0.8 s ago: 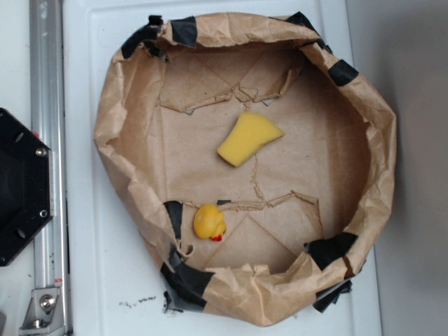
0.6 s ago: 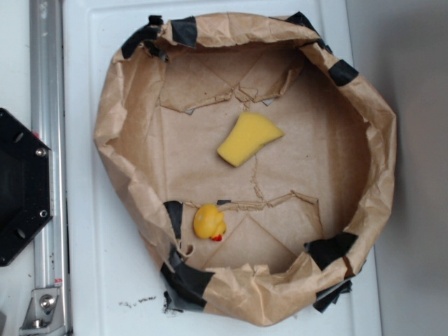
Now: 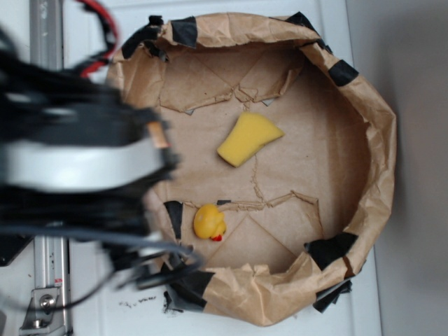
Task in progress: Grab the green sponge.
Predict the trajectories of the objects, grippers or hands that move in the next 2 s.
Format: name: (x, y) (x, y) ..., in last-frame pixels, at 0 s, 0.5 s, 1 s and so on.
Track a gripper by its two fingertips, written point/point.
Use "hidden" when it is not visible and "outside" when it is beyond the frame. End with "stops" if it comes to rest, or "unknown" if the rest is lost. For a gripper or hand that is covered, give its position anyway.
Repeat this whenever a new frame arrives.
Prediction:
black robot gripper: (125, 245)/(81, 126) (246, 201)/(203, 101) (270, 189)/(230, 98) (259, 155)/(241, 121) (257, 145)/(244, 124)

